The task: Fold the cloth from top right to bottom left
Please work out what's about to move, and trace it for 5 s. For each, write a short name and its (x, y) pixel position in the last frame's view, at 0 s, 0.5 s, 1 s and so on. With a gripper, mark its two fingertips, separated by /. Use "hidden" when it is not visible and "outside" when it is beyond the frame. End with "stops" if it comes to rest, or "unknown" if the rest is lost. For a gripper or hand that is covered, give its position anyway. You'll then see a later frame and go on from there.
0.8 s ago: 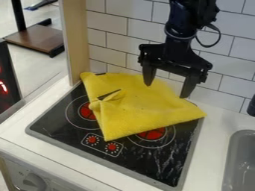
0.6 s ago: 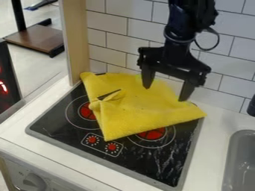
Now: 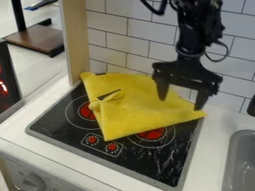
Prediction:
yellow cloth: (136, 104) (136, 104) (136, 104) (137, 105) (139, 106) (138, 107) (135, 108) (128, 111) (121, 112) (116, 112) (115, 113)
black robot gripper: (162, 100)/(197, 110) (175, 102)/(206, 112) (180, 104)/(210, 114) (187, 108)/(209, 116) (194, 113)/(204, 117) (195, 109)/(203, 112) (182, 100)/(191, 102) (156, 103)/(166, 105) (126, 118)/(137, 119) (102, 130)/(114, 131) (94, 130)/(115, 129)

